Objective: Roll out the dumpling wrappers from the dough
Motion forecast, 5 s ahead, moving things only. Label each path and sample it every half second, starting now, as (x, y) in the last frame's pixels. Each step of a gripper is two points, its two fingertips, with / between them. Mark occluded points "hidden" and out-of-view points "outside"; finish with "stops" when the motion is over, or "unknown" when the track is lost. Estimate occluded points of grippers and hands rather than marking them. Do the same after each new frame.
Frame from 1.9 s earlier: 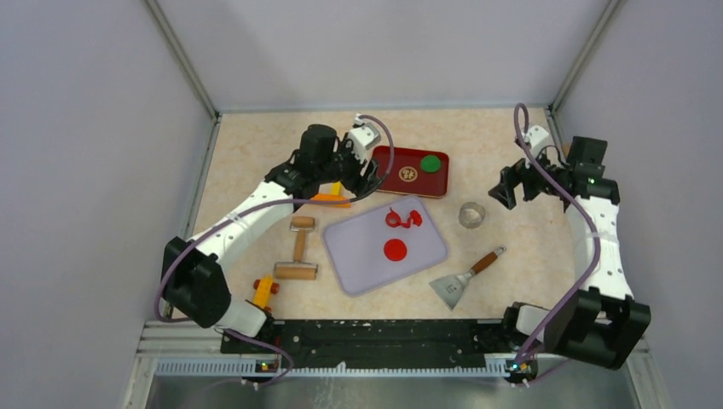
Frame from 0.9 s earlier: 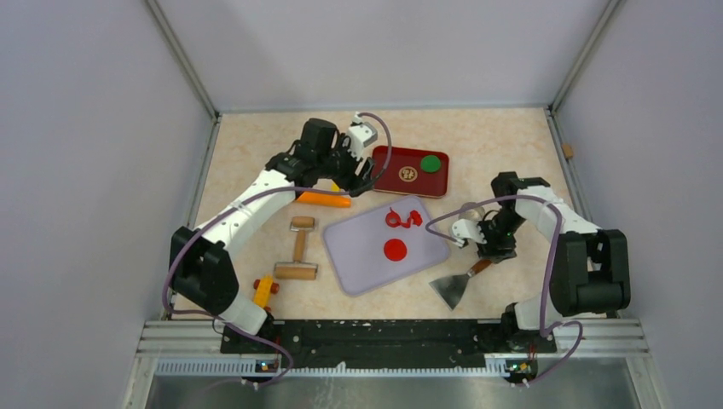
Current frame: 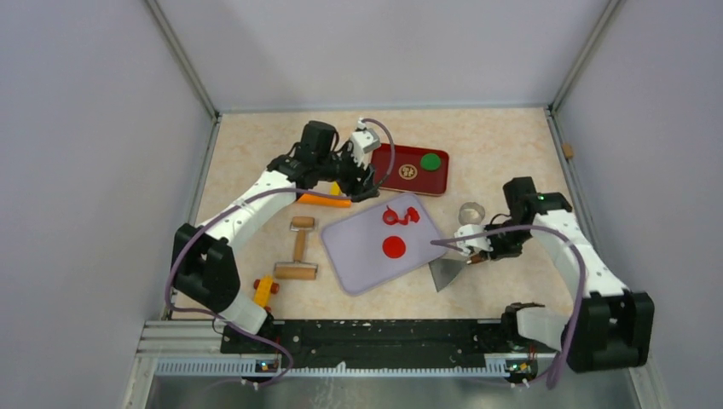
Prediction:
metal scraper with wooden handle: (464, 264) (453, 237) (442, 209) (434, 194) (429, 194) (426, 194) (430, 188) (432, 186) (432, 186) (432, 186) (438, 199)
robot's left gripper: (368, 177)/(379, 193) (407, 177)/(408, 192) (432, 187)/(430, 201) (434, 192)/(433, 194) (424, 195)/(424, 195) (421, 196)/(421, 196) (430, 186)/(430, 186) (430, 188)/(430, 188) (430, 188)/(430, 188) (429, 187)/(429, 187) (407, 178)/(412, 182)
robot's right gripper: (493, 256)/(491, 249) (484, 228)/(483, 220) (472, 203)/(472, 195) (466, 189)/(465, 181) (459, 195)/(464, 163) (459, 174)/(468, 171) (457, 183)/(464, 182) (453, 178)/(457, 179) (447, 178)/(450, 178) (447, 175)/(449, 176) (455, 189)/(457, 191)

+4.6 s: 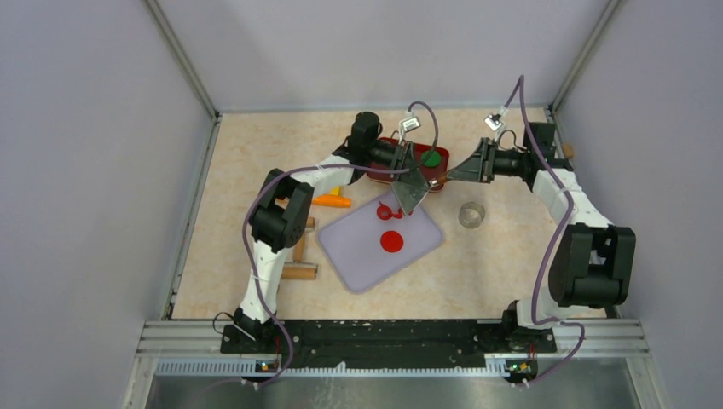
metal scraper with wooden handle: (432, 185) (439, 205) (442, 222) (440, 223) (441, 224) (443, 222) (443, 221) (442, 222) (438, 223) stops
robot's left gripper: (429, 186)/(428, 187) (390, 172)/(396, 177) (351, 188)/(362, 197) (346, 193)/(355, 202) (344, 200)/(353, 209) (340, 204)/(350, 213) (356, 206)/(361, 212) stops
robot's right gripper: (447, 175)/(449, 176) (455, 198)/(456, 201) (457, 209)/(459, 212) (457, 214)/(459, 217) (457, 212)/(458, 215) (458, 213)/(460, 216) (459, 210)/(461, 213) (457, 214)/(459, 217) (452, 214)/(454, 218) (447, 214)/(448, 218) (445, 214)/(447, 217)

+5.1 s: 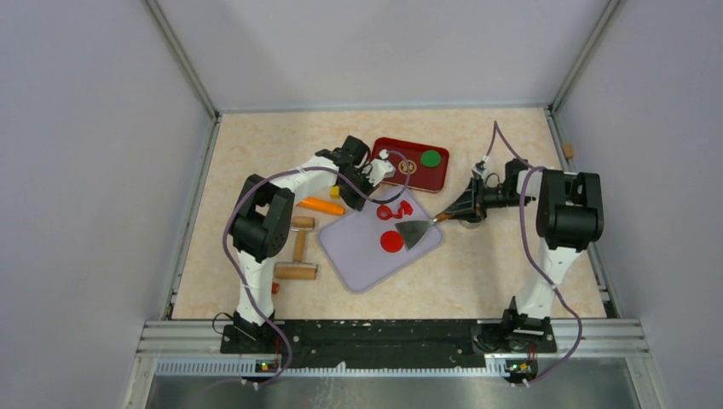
metal scraper with wooden handle: (433, 223) (432, 223) (430, 220) (428, 217) (426, 215) (425, 219) (423, 222) (423, 219) (423, 221) (416, 225) (413, 226)
robot's right gripper: (445, 214)/(447, 217) (444, 213)/(446, 216) (439, 215)/(441, 217) (434, 214)/(436, 217) (437, 204)/(439, 207) (438, 212)/(440, 215) (435, 211)/(437, 214) (435, 208)/(436, 212) (435, 211)/(437, 214) (427, 215)/(429, 218) (424, 214)/(426, 217)

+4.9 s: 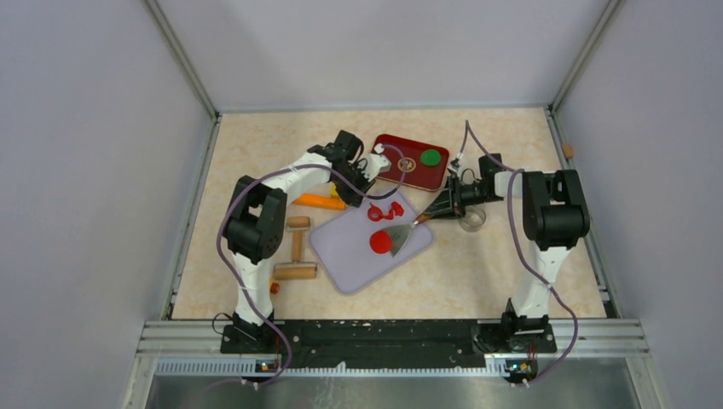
metal scraper with wooden handle: (413, 226) (409, 224) (407, 222) (417, 191) (435, 171) (448, 168) (453, 166) (459, 165) (457, 154) (453, 148) (449, 147)
red dough disc: (381, 242) (379, 241) (375, 240) (382, 204) (400, 178) (414, 174) (422, 174) (430, 174) stops
robot's left gripper: (357, 204)/(359, 206) (357, 208)/(358, 209) (355, 199)/(359, 205) (336, 159)/(344, 166) (330, 160)/(338, 167) (332, 162)/(340, 170) (333, 165)/(341, 173) (336, 166)/(345, 174) stops
robot's right gripper: (425, 214)/(427, 217) (417, 211)/(419, 214) (415, 209)/(416, 212) (426, 183)/(427, 186) (452, 149)/(452, 153) (459, 160)/(460, 163) (466, 158)/(468, 162) (470, 155)/(473, 158) (463, 145)/(467, 146) (464, 131)/(469, 131) (457, 135)/(462, 132)

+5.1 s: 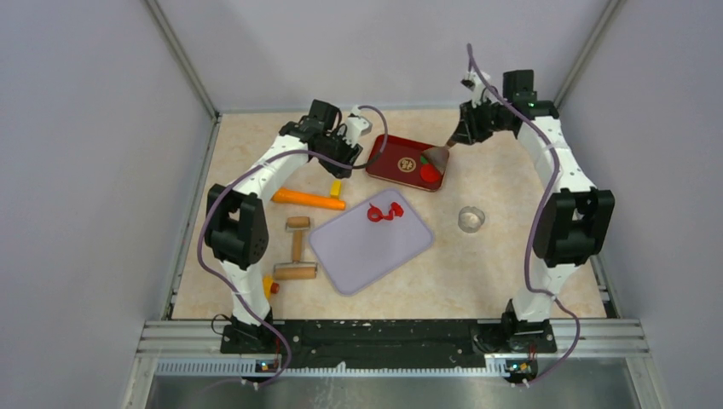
metal scraper with wooden handle: (448, 147) (433, 152) (435, 146) (438, 152) (438, 154) (441, 159) (443, 151) (444, 139) (472, 131) (479, 192) (472, 238)
robot's left gripper: (341, 167)/(349, 176) (333, 173)/(342, 180) (333, 174)/(342, 181) (332, 174)/(341, 182) (333, 174)/(342, 182) (333, 174)/(342, 181) (334, 174)/(343, 181) (336, 175)/(345, 182) (353, 163)/(363, 169) (354, 147)/(365, 155) (351, 159)/(361, 168)
robot's right gripper: (452, 138)/(457, 135) (430, 152)/(431, 145) (434, 144)/(435, 136) (434, 154)/(435, 146) (435, 158)/(436, 151) (437, 161)/(438, 154) (437, 164)/(438, 157) (439, 146)/(441, 138) (483, 115)/(489, 112) (497, 174)/(502, 174) (485, 229)/(488, 229)

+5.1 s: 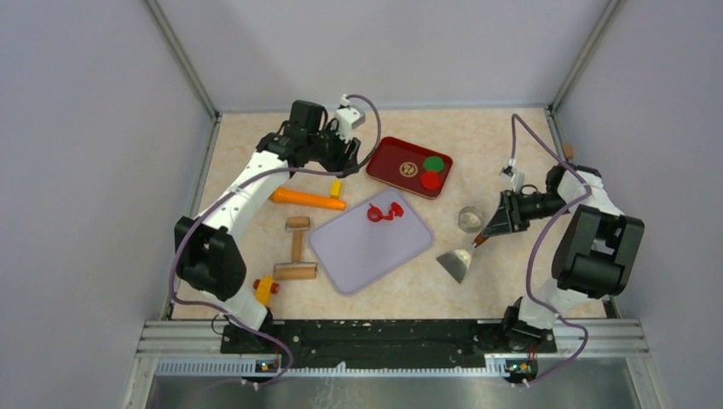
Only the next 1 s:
robot's left gripper: (347, 159)/(358, 169) (331, 168)/(343, 178) (307, 158)/(329, 167)
robot's right gripper: (484, 234)/(487, 234) (490, 241)/(509, 238) (520, 189)/(550, 182)

